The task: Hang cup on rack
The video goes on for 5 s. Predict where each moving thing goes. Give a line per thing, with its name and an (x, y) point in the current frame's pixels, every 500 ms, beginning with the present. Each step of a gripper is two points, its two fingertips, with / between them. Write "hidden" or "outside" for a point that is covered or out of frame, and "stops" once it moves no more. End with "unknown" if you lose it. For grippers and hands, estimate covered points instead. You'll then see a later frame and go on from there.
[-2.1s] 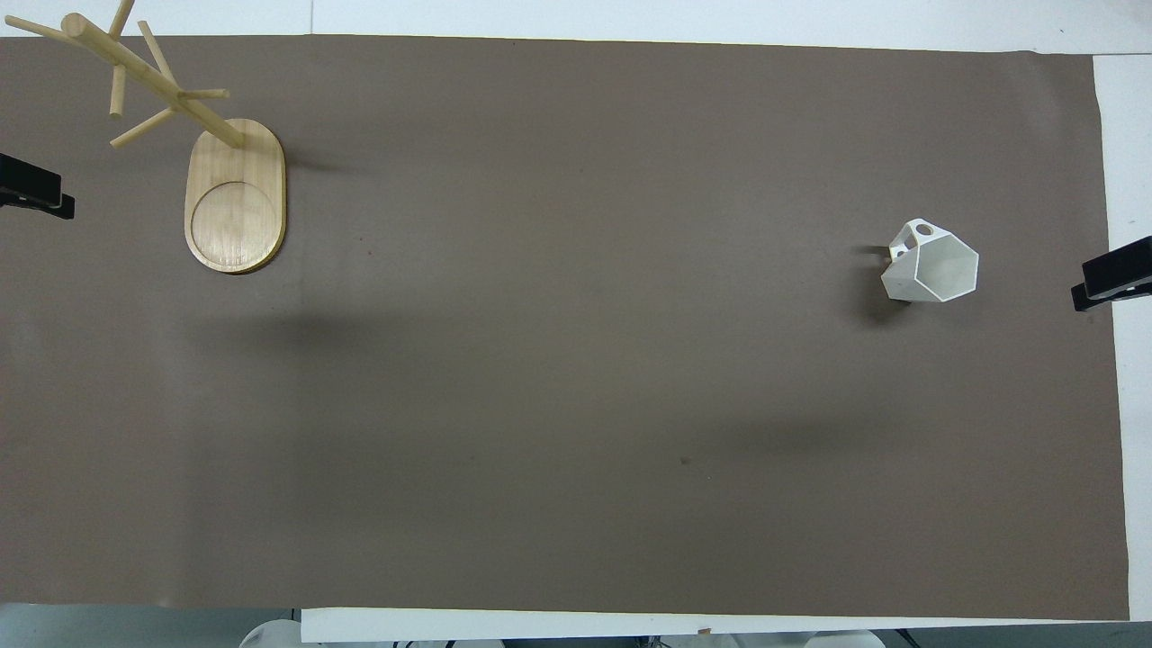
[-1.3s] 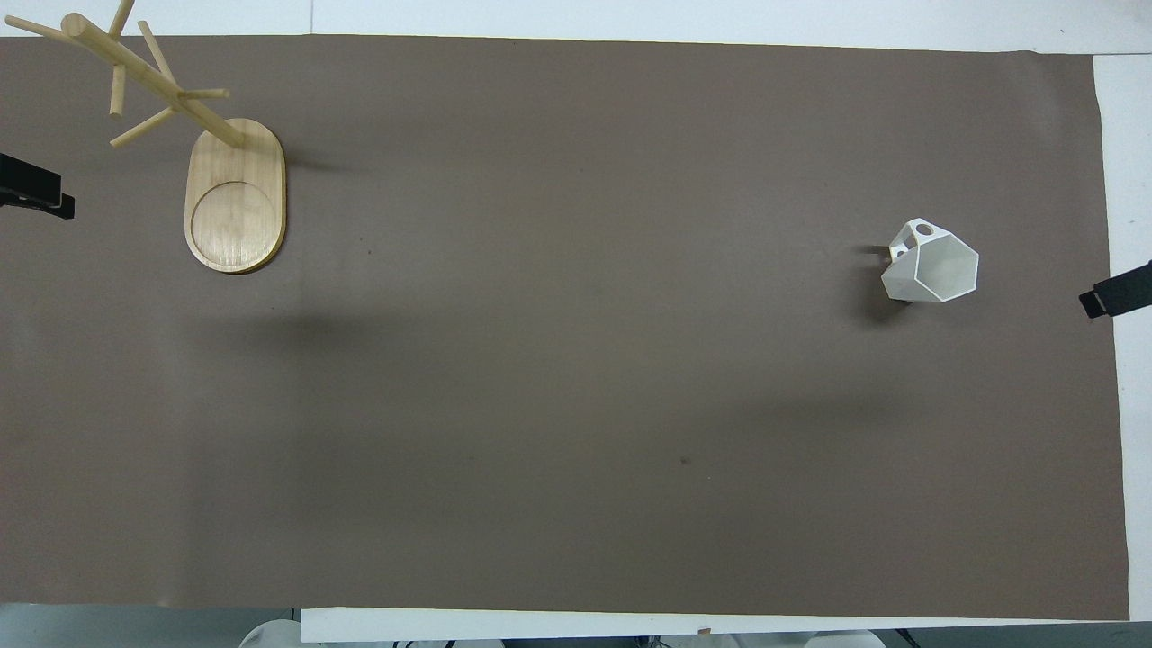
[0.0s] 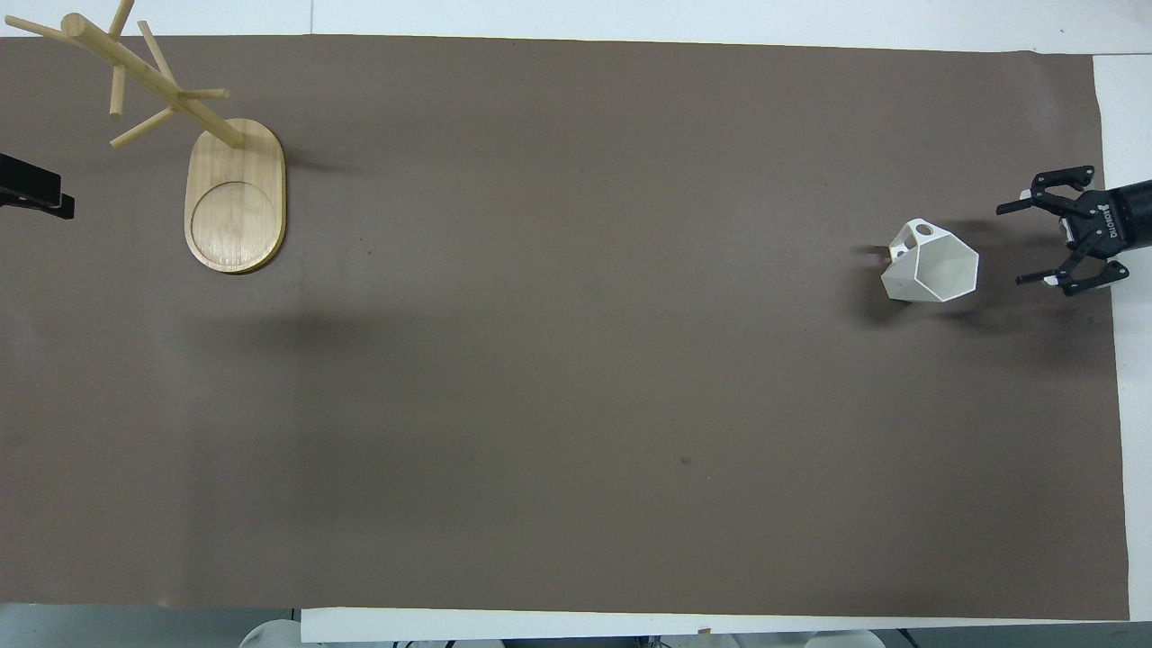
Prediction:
white hexagonal cup: (931, 263) (931, 263) (931, 263) (930, 264) (923, 274) (923, 274) (913, 277) (904, 265) (830, 200) (707, 172) (572, 166)
robot's left gripper: (61, 208)/outside (61, 208)/outside (61, 208)/outside (61, 208)/outside (61, 208)/outside (61, 209)/outside (58, 254)/outside (63, 257)/outside (244, 233)/(154, 258) (399, 196)/(329, 247) (479, 138)/(419, 195)
robot's right gripper: (996, 213)/(1015, 277) (982, 220)/(1000, 285) (942, 239)/(958, 302) (919, 249)/(935, 310) (904, 255)/(921, 317) (894, 248)/(910, 310) (878, 261)/(895, 321) (868, 257)/(883, 308) (808, 183)/(810, 238) (678, 147)/(669, 199) (565, 148)/(547, 199)

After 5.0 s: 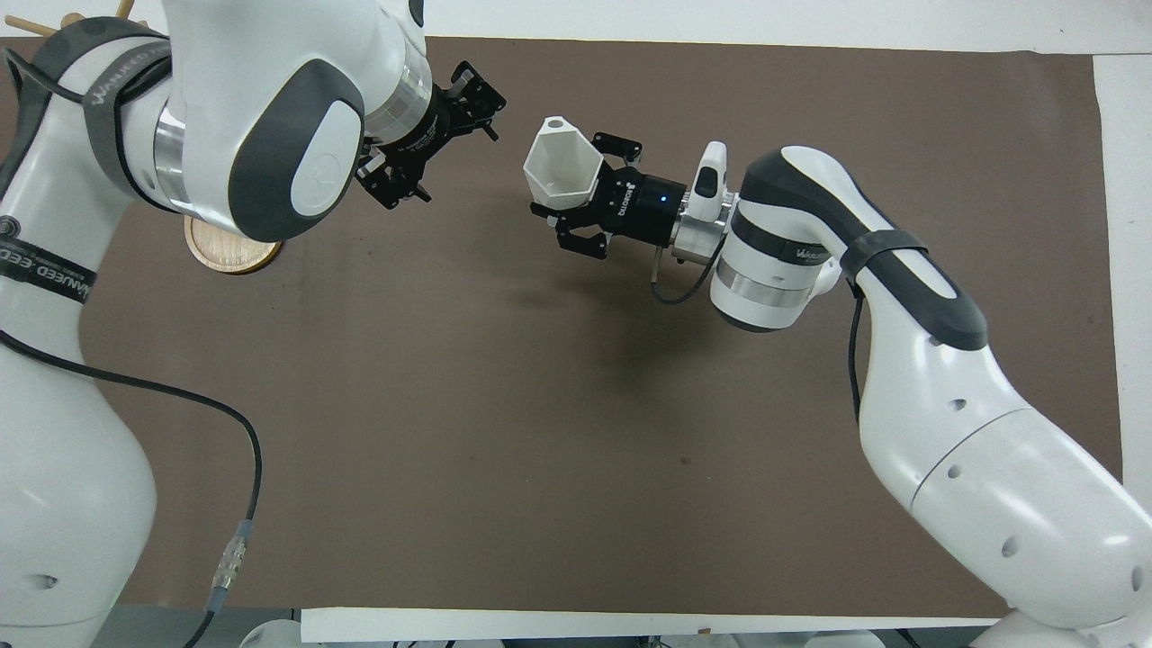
white hexagonal cup: (562, 166) (527, 181) (531, 181) (528, 185) (526, 185) (517, 174) (384, 143) (273, 154) (247, 144) (247, 120) (236, 119)
robot's left gripper: (482, 135)/(422, 192) (481, 147)/(418, 200) (515, 159)/(453, 211) (515, 196)/(475, 228) (502, 213)/(499, 215) (502, 202)/(499, 204) (352, 166)/(350, 169) (228, 194)/(227, 196) (223, 190)/(221, 192) (226, 153)/(224, 155) (216, 155)/(215, 157)
robot's right gripper: (556, 150)/(537, 202) (523, 166)/(503, 217) (526, 165)/(505, 216) (522, 164)/(501, 216) (516, 168)/(496, 220) (541, 152)/(515, 216) (693, 121)/(676, 188) (867, 190)/(874, 256) (1014, 225)/(991, 294) (1122, 288)/(1046, 336) outside/(1068, 320)

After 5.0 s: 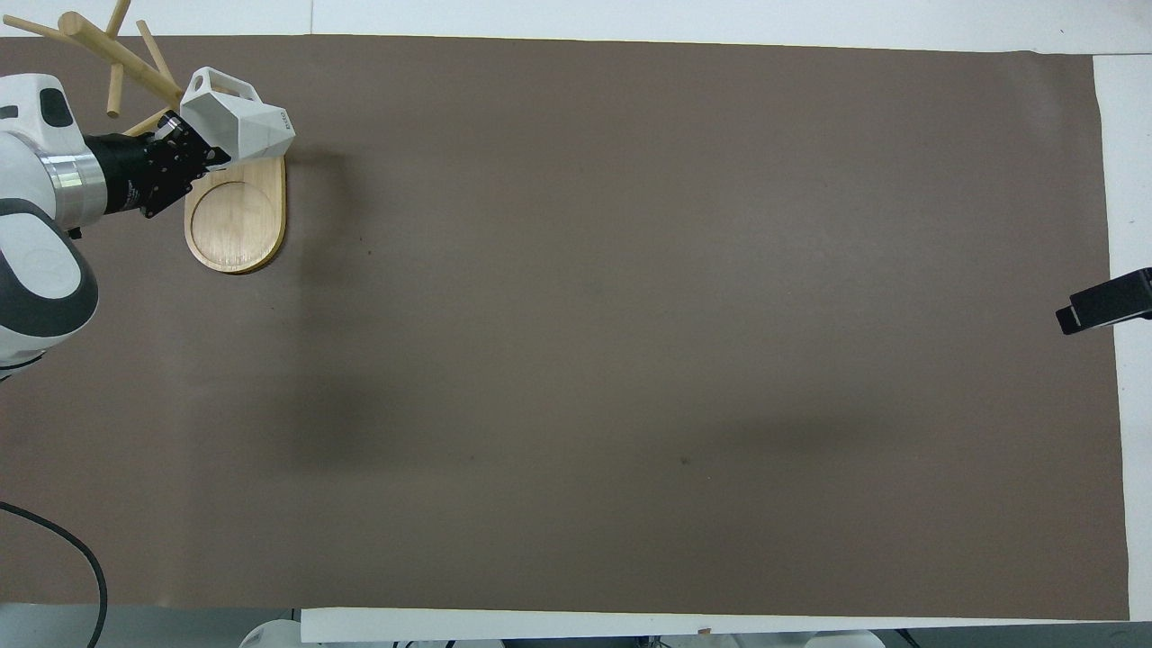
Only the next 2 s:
robot's left gripper: (218, 154)/(216, 157) (184, 152)/(179, 167) (186, 143)/(163, 202) (149, 207)/(93, 252) (39, 250)/outside

